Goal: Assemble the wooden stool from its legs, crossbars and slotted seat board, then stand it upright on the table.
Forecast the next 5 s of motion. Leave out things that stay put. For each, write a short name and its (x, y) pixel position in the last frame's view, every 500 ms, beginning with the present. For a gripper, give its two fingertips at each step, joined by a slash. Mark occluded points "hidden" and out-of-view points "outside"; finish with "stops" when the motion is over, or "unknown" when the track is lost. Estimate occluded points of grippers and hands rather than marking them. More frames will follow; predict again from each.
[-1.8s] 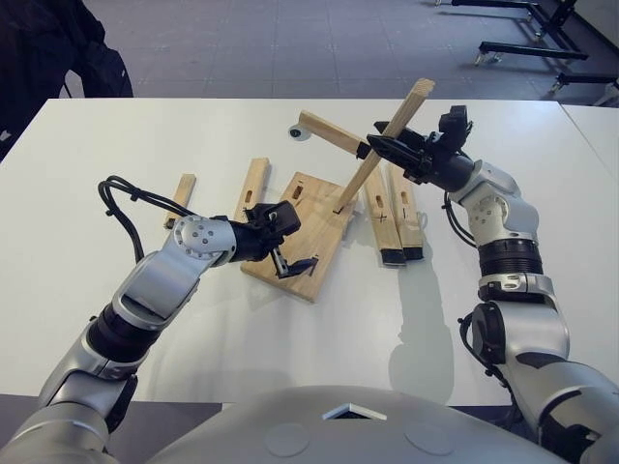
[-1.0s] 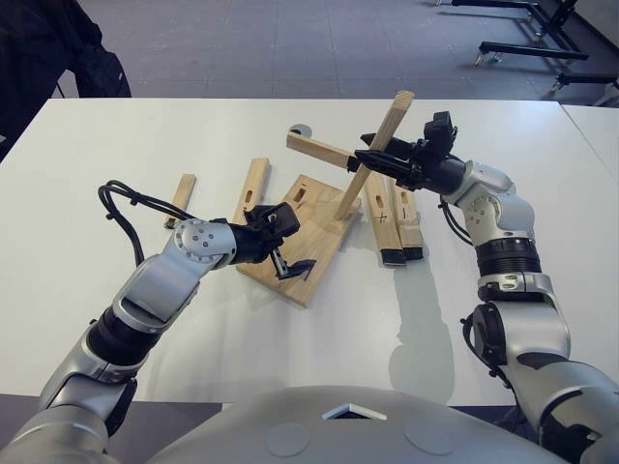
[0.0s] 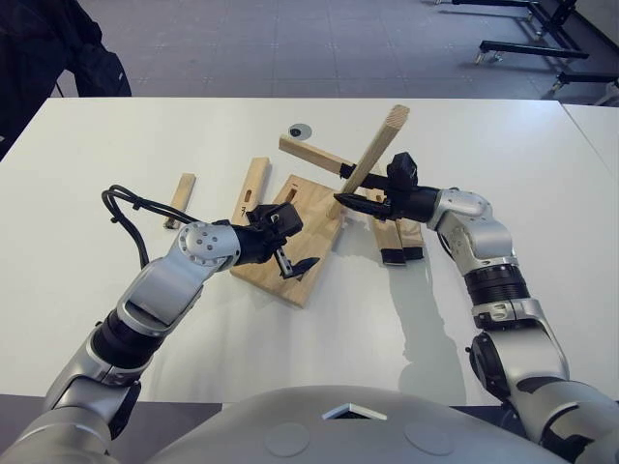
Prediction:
wooden leg marked 1: (404, 209) (404, 209) (404, 209) (407, 210) (426, 202) (416, 195) (506, 116) (517, 31) (435, 31) (354, 50) (345, 60)
left gripper: (320, 258)/(294, 215) (320, 256)/(295, 213) (274, 164)/(235, 127) (246, 142)/(204, 115) (245, 147)/(202, 122) (250, 152)/(207, 127) (211, 93)/(174, 89) outside outside outside outside
right gripper: (334, 195)/(349, 174) (339, 208)/(358, 175) (408, 207)/(445, 177) (404, 209)/(451, 203) (400, 208)/(440, 209) (402, 208)/(428, 206) (487, 147)/(520, 143) (504, 26)/(530, 26) (413, 33)/(425, 23) (321, 69)/(322, 48) (316, 84)/(318, 64)

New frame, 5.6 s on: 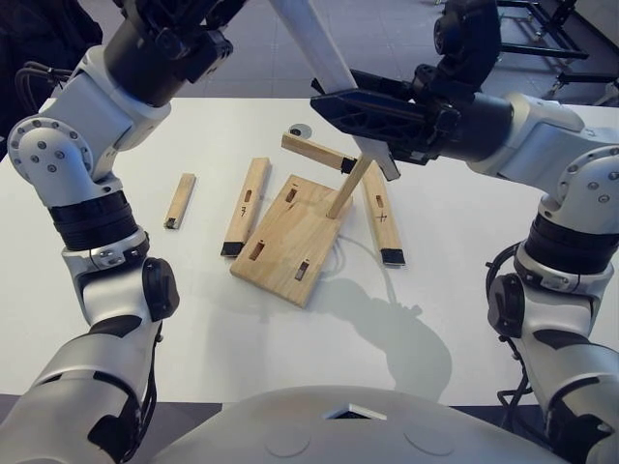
slotted wooden seat board: (291, 240) (291, 240) (291, 240) (291, 240) (291, 240) (291, 240) (298, 238) (331, 234) (357, 238) (359, 245) (359, 245)
wooden leg marked 2: (367, 158) (367, 158) (367, 158) (367, 158) (367, 158) (367, 158) (369, 153) (386, 139) (405, 139) stops
wooden crossbar with black tape: (317, 154) (317, 154) (317, 154) (317, 154) (317, 154) (317, 154) (320, 152) (337, 146) (357, 150) (356, 156) (356, 156)
wooden leg marked 1: (334, 72) (333, 97) (298, 104) (169, 86) (159, 84) (173, 82) (185, 80) (199, 88) (224, 99) (237, 93) (255, 108)
wooden leg marked 4: (382, 214) (382, 214) (382, 214) (382, 214) (382, 214) (382, 214) (382, 214) (388, 215) (399, 216) stops
left gripper: (276, 0)/(251, 0) (299, 0)/(286, 8) (279, 0)/(276, 9) (165, 34)/(156, 38) (159, 43)/(149, 46) (173, 40)/(162, 43) (185, 37)/(175, 41) (202, 48)/(191, 51) (232, 65)/(221, 64) (251, 68)/(244, 56) (271, 92)/(265, 78)
right gripper: (310, 102)/(312, 82) (354, 48)/(378, 37) outside (445, 231)/(459, 197) (304, 242)/(333, 214) (266, 270)/(293, 232) (272, 293)/(293, 245) (314, 290)/(333, 244) (341, 292)/(354, 242) (322, 265)/(332, 216) (334, 246)/(350, 203)

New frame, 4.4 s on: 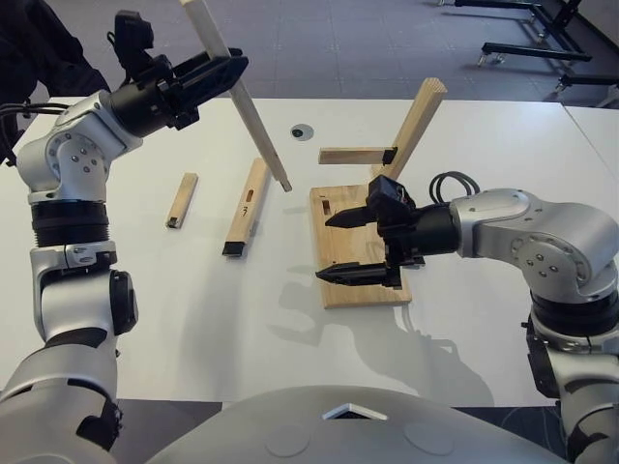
wooden leg marked 1: (235, 89) (249, 106) (273, 118) (280, 137) (294, 147) (290, 154) (291, 153) (285, 153) (289, 157) stops
left gripper: (249, 61)/(241, 50) (264, 90)/(259, 76) (290, 100)/(284, 87) (295, 120)/(289, 106) (311, 129)/(300, 116) (305, 137)/(295, 125) (306, 135)/(295, 124) (300, 135)/(290, 123) (304, 139)/(293, 127) stops
right gripper: (315, 275)/(325, 223) (337, 241)/(351, 198) (325, 266)/(346, 222) (329, 284)/(347, 237) (321, 294)/(341, 244) (321, 300)/(339, 249) (320, 297)/(335, 250) (324, 250)/(343, 206) (327, 256)/(343, 208) (343, 254)/(352, 203) (355, 260)/(356, 206)

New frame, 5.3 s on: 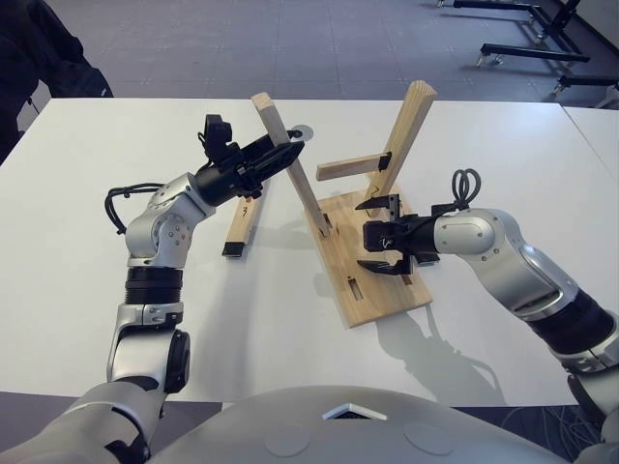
slotted wooden seat board: (366, 254) (361, 268) (357, 282) (356, 285) (356, 285) (356, 285) (352, 282) (345, 267) (344, 262) stops
wooden leg marked 2: (399, 148) (398, 160) (396, 173) (396, 175) (396, 175) (395, 175) (390, 173) (373, 159) (365, 153) (368, 153) (370, 155)
wooden crossbar with black tape: (353, 166) (348, 179) (343, 192) (342, 194) (342, 194) (342, 194) (339, 191) (326, 179) (321, 172) stops
wooden leg marked 1: (289, 161) (289, 161) (288, 161) (287, 168) (285, 177) (283, 183) (281, 184) (277, 181) (267, 166) (263, 172) (255, 160)
left gripper: (305, 143)/(294, 130) (303, 143)/(293, 130) (302, 142)/(292, 130) (300, 149)/(290, 137) (297, 157)/(288, 146) (295, 164)/(287, 152) (292, 165)/(284, 154) (288, 162)/(280, 151) (279, 145)/(270, 135) (277, 153)/(268, 142) (270, 144)/(261, 131)
right gripper: (357, 262)/(355, 209) (350, 274)/(350, 222) (343, 287)/(344, 234) (355, 301)/(355, 248) (373, 317)/(369, 263) (384, 326)/(377, 270) (381, 320)/(373, 263) (376, 295)/(372, 240) (377, 286)/(375, 232) (370, 291)/(373, 240) (367, 293)/(370, 242)

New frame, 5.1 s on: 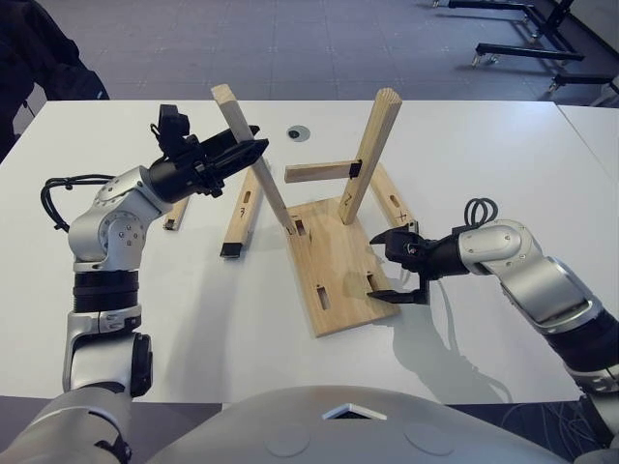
wooden leg marked 1: (253, 157) (248, 156) (259, 150) (261, 161) (261, 162) (260, 162) (259, 162) (261, 164) (264, 162) (268, 164) (272, 168)
left gripper: (269, 141)/(259, 128) (261, 139)/(252, 127) (273, 133)/(264, 120) (274, 144)/(264, 131) (273, 145)/(264, 132) (272, 147)/(264, 133) (272, 148)/(264, 134) (275, 151)/(267, 136) (278, 150)/(271, 135) (283, 154)/(276, 138) (289, 160)/(282, 143)
right gripper: (367, 294)/(369, 243) (350, 258)/(363, 213) (354, 250)/(367, 207) (355, 255)/(365, 211) (354, 255)/(364, 211) (353, 255)/(363, 211) (352, 255)/(363, 211) (350, 259)/(361, 215) (348, 260)/(359, 215) (347, 261)/(357, 215) (345, 257)/(353, 210)

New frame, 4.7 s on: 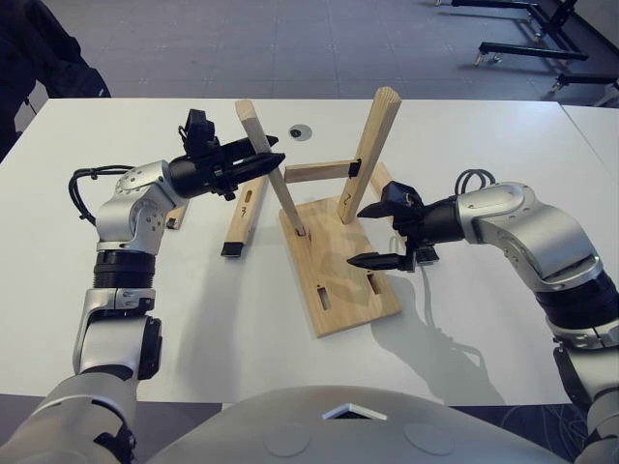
slotted wooden seat board: (339, 265) (341, 266) (342, 267) (342, 265) (341, 262) (341, 262) (341, 262) (343, 261) (345, 259) (346, 250) (347, 229)
wooden leg marked 2: (369, 155) (373, 156) (377, 158) (378, 158) (379, 156) (379, 156) (380, 156) (381, 155) (382, 154) (381, 146) (374, 128)
wooden crossbar with black tape: (322, 171) (325, 174) (328, 177) (328, 176) (329, 174) (329, 174) (329, 174) (331, 174) (333, 175) (332, 169) (332, 153)
wooden leg marked 1: (270, 165) (274, 169) (279, 173) (280, 171) (281, 169) (282, 168) (283, 168) (284, 168) (284, 168) (286, 163) (290, 150)
left gripper: (285, 156)/(279, 139) (291, 164)/(284, 145) (297, 171)/(290, 151) (298, 170)/(291, 150) (300, 168)/(293, 148) (302, 168)/(295, 148) (302, 168)/(296, 148) (302, 168)/(296, 148) (303, 168)/(297, 148) (305, 163)/(298, 143) (309, 150)/(301, 131)
right gripper: (347, 261)/(357, 216) (343, 254)/(351, 206) (338, 247)/(345, 197) (321, 144)/(335, 107) (310, 89)/(318, 77) (311, 125)/(316, 119) (308, 129)/(313, 124) (309, 139)/(314, 135) (310, 147)/(315, 143) (309, 132)/(314, 127) (319, 152)/(324, 148)

